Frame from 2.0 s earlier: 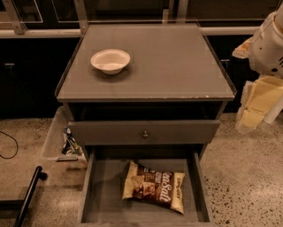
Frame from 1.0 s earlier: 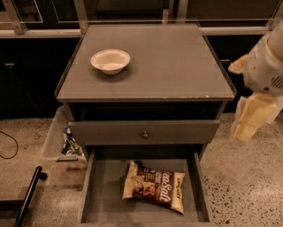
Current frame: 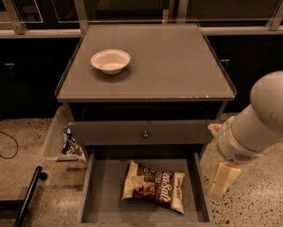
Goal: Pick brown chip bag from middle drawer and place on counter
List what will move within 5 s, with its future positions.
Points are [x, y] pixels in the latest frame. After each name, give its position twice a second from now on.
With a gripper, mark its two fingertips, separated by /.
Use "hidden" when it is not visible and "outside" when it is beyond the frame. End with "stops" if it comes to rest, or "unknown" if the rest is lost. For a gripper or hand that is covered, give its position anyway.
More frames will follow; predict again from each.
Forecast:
robot gripper: [209, 127]/[214, 196] [200, 144]/[204, 211] [197, 151]/[201, 215] [195, 155]/[197, 215] [191, 159]/[191, 215] [188, 162]/[185, 215] [183, 163]/[177, 212] [178, 163]/[172, 210] [172, 163]/[167, 208] [167, 165]/[163, 209] [163, 167]/[159, 209]

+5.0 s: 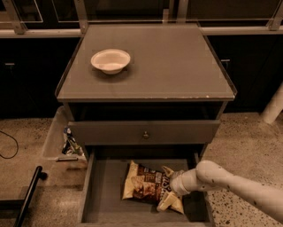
brown chip bag: [153, 186] [153, 187] [152, 187] [152, 187] [151, 186] [152, 178] [153, 176] [151, 168] [154, 147] [160, 125] [166, 108]
robot gripper: [163, 167]/[159, 209] [161, 171]/[157, 203] [159, 175]/[156, 197] [158, 177]/[155, 192] [158, 177]/[155, 188] [158, 169]/[156, 181] [158, 166]/[156, 179] [155, 158]/[155, 173] [159, 136]/[159, 152] [167, 113]/[166, 129] [176, 96]/[173, 113]

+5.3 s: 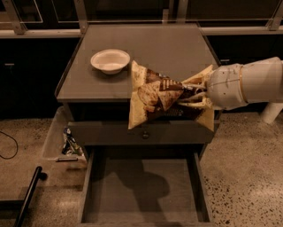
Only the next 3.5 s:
brown chip bag: [170, 98] [170, 77] [168, 61] [171, 61] [173, 61] stops
robot gripper: [181, 86]/[178, 103] [183, 67]/[178, 83] [183, 49]/[175, 65] [185, 50]/[177, 65] [188, 51]/[179, 64] [190, 52]/[181, 64] stops

